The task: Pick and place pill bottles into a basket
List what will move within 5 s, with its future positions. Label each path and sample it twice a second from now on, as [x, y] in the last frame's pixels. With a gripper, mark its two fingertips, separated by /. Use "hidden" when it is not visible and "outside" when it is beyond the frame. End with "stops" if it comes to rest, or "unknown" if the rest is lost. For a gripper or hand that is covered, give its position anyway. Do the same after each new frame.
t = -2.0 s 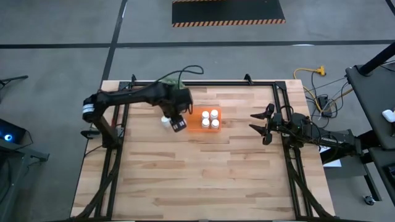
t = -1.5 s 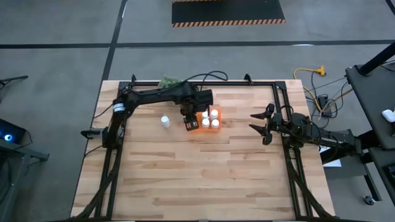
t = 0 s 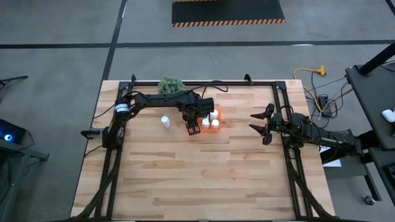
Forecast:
robot's left gripper: [191, 118]/[192, 123] [189, 121]/[190, 125] [190, 120]/[192, 126] [187, 117]/[189, 123] [179, 113]/[182, 119] [184, 110]/[186, 117] [186, 113]/[189, 120] [183, 116]/[185, 122] [181, 116]/[184, 122] [179, 115]/[184, 121] [174, 115]/[183, 124]

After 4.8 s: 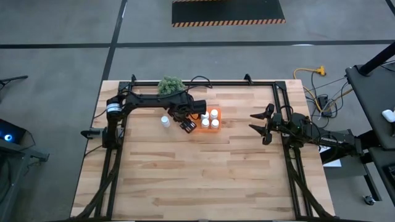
robot's left gripper: [178, 116]/[183, 123] [177, 114]/[186, 125] [179, 114]/[187, 124] [178, 115]/[184, 127] [170, 110]/[179, 120] [164, 114]/[173, 123] [162, 112]/[171, 121] [162, 115]/[170, 123] [163, 114]/[171, 123] [163, 115]/[171, 123] [164, 117]/[168, 121]

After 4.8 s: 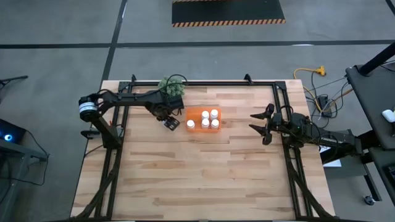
white pill bottle: [165, 121] hidden hidden hidden hidden hidden hidden [190, 115] stops
robot's left gripper: [164, 116]/[170, 122] [164, 117]/[168, 121] [171, 113]/[174, 116] [180, 108]/[183, 111] [187, 107]/[190, 112] [188, 110]/[191, 114] [188, 110]/[192, 116] [188, 109]/[193, 115] [194, 105]/[198, 113] [210, 125]/[211, 135] [203, 127]/[202, 137]

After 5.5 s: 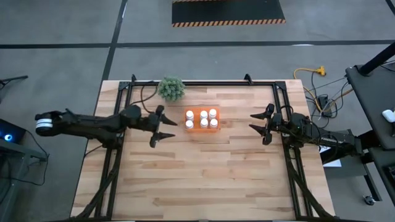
robot's left gripper: [177, 124]/[175, 133] [173, 122]/[172, 131] [165, 123]/[165, 133] [157, 126]/[156, 136] [154, 125]/[153, 135] [156, 127]/[156, 137] [159, 128]/[159, 137] stops

